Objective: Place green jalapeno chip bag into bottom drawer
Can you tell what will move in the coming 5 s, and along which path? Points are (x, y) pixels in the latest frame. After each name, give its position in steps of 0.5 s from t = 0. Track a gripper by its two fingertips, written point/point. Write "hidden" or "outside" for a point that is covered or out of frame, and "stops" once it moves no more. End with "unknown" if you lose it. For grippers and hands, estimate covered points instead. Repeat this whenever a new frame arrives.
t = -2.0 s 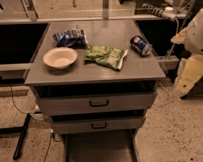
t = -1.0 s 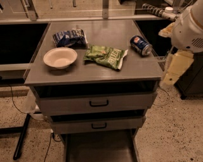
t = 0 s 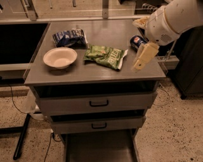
green jalapeno chip bag: (105, 57) (105, 57) (105, 57) (105, 57) (105, 57) (105, 57) (105, 57) (102, 55) (101, 53) (100, 54) (103, 58)
robot gripper: (133, 23)/(135, 71) (124, 26)/(125, 70) (115, 30)/(116, 70) (110, 32)/(109, 69) (108, 34)/(108, 67) (107, 38)/(106, 67) (106, 41)/(105, 67) (104, 48)/(104, 61) (104, 49)/(104, 57) (103, 49)/(104, 56) (107, 52)/(108, 59)

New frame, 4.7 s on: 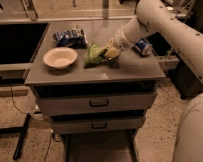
green jalapeno chip bag: (100, 54) (105, 60) (109, 65) (114, 75) (119, 96) (123, 110) (121, 118) (118, 129) (116, 136) (114, 138) (112, 139)
robot gripper: (103, 49)/(104, 55) (109, 53)/(110, 60) (116, 57)/(116, 65) (121, 67)/(122, 75) (126, 88)/(128, 96) (130, 102)/(132, 111) (128, 110)/(129, 119) (124, 123)/(126, 130) (122, 131)/(124, 138) (120, 134)/(122, 140) (118, 135)/(119, 141)

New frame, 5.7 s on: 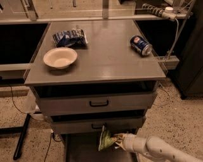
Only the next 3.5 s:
green jalapeno chip bag: (108, 139) (106, 144) (104, 147) (103, 146) (101, 145) (100, 145) (100, 145) (99, 149)
robot gripper: (114, 135)/(115, 142) (112, 140)/(113, 146) (109, 142)/(111, 148) (108, 141)/(109, 147) (106, 140)/(107, 146) (105, 140)/(106, 145) (105, 140)/(105, 145) (105, 137)/(105, 148)

